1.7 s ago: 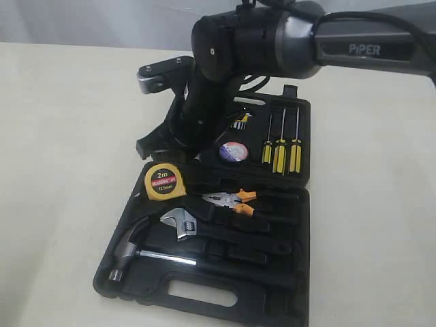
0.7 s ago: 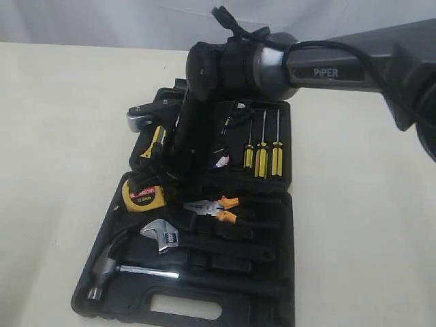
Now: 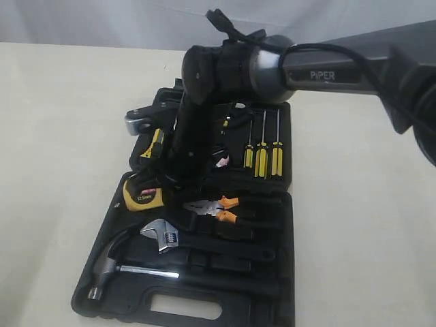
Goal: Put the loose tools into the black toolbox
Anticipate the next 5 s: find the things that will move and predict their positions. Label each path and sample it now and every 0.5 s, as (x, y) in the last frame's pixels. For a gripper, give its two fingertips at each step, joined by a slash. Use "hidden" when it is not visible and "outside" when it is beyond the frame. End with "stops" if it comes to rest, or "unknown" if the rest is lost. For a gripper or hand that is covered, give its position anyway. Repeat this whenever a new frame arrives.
yellow tape measure: (143, 193) (137, 189) (132, 184) (129, 185) (128, 192) (126, 194) (124, 195) (123, 193) (122, 192) (120, 200) (116, 201)
black plastic toolbox: (199, 218) (192, 217) (186, 216) (182, 215) (181, 216) (178, 216) (178, 217) (176, 218) stops
robot's right gripper: (165, 205)/(172, 202) (137, 211)/(163, 201) (122, 205)/(140, 199) (133, 178)/(152, 173) (132, 190)/(151, 184) (91, 219)/(111, 212) (111, 186)/(140, 169) (106, 210)/(142, 176) (114, 196)/(131, 184) (100, 201)/(115, 192) (92, 208)/(108, 199)

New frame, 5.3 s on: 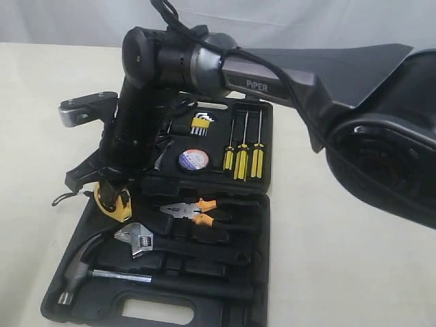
yellow tape measure: (113, 201) (122, 200) stops
robot's right gripper: (100, 206)/(116, 198) (94, 215)/(130, 194) (136, 177)/(163, 159) (140, 159)/(140, 159) (121, 181)/(122, 181) (119, 169)/(119, 169) (99, 211)/(99, 211) (135, 123)/(135, 123) (251, 92)/(251, 92) (321, 72)/(321, 71) (383, 68)/(383, 67)

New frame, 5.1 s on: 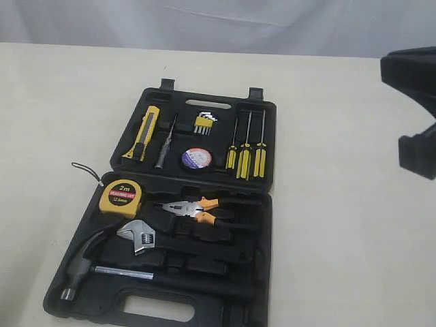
robot's right gripper: (394, 59)/(394, 59) outside outside outside outside (361, 138)/(361, 137) (202, 317)/(205, 303) outside/(170, 322) outside/(153, 320) outside/(154, 299) outside/(147, 313)

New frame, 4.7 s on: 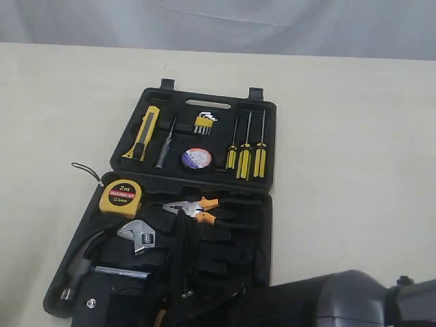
black plastic toolbox: (177, 217) (178, 217) (255, 193) (257, 197) stops
robot's right gripper: outside/(147, 302) outside/(148, 322) (301, 152)/(342, 137) (291, 157)/(330, 140) (305, 146)/(305, 145) (264, 171)/(264, 171) (270, 119)/(270, 119) outside outside stops

